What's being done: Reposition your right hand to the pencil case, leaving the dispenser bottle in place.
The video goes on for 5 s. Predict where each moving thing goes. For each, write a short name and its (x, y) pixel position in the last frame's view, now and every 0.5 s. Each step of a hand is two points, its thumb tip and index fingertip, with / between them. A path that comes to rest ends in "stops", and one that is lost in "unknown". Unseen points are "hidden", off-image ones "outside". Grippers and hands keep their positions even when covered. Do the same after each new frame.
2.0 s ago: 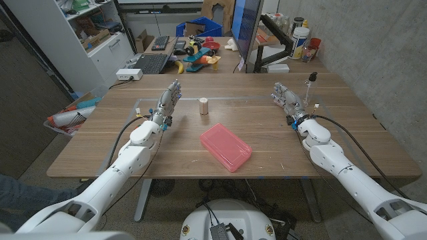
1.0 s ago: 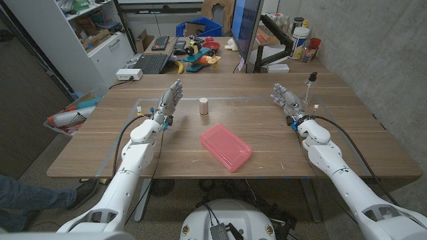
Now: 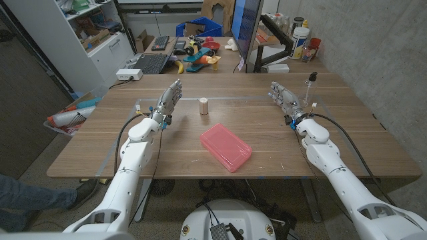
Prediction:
right robot hand: (276, 89)/(273, 83) (275, 88)/(271, 82) (273, 87)/(270, 81) (271, 87)/(267, 81) (269, 87)/(265, 81) (267, 86)/(263, 81) (266, 85)/(262, 81) (264, 85)/(259, 81) (260, 86)/(256, 81) (257, 87)/(252, 82) (253, 87)/(248, 82)

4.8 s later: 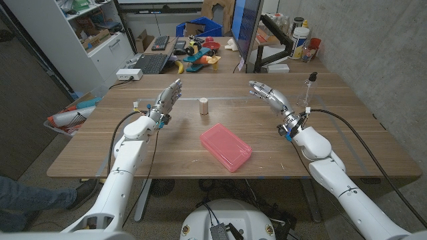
right robot hand: (255, 87)/(250, 82) (251, 87)/(245, 82) (247, 89)/(241, 82) (242, 90)/(236, 83) (237, 92)/(231, 84) (234, 95)/(227, 86) (229, 99)/(222, 89) (225, 102)/(219, 92) (221, 105)/(215, 95) (218, 109)/(212, 98) (215, 113)/(209, 102)

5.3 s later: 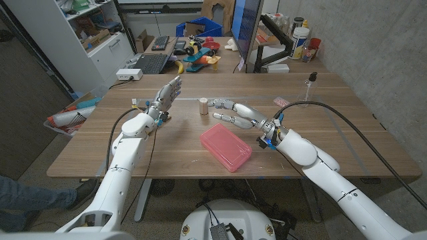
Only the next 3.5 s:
right robot hand: (213, 115)/(207, 104) (212, 119)/(206, 108) (211, 123)/(206, 112) (210, 127)/(206, 115) (210, 130)/(207, 118) (209, 133)/(207, 121) (208, 136)/(206, 124) (208, 139)/(205, 127)

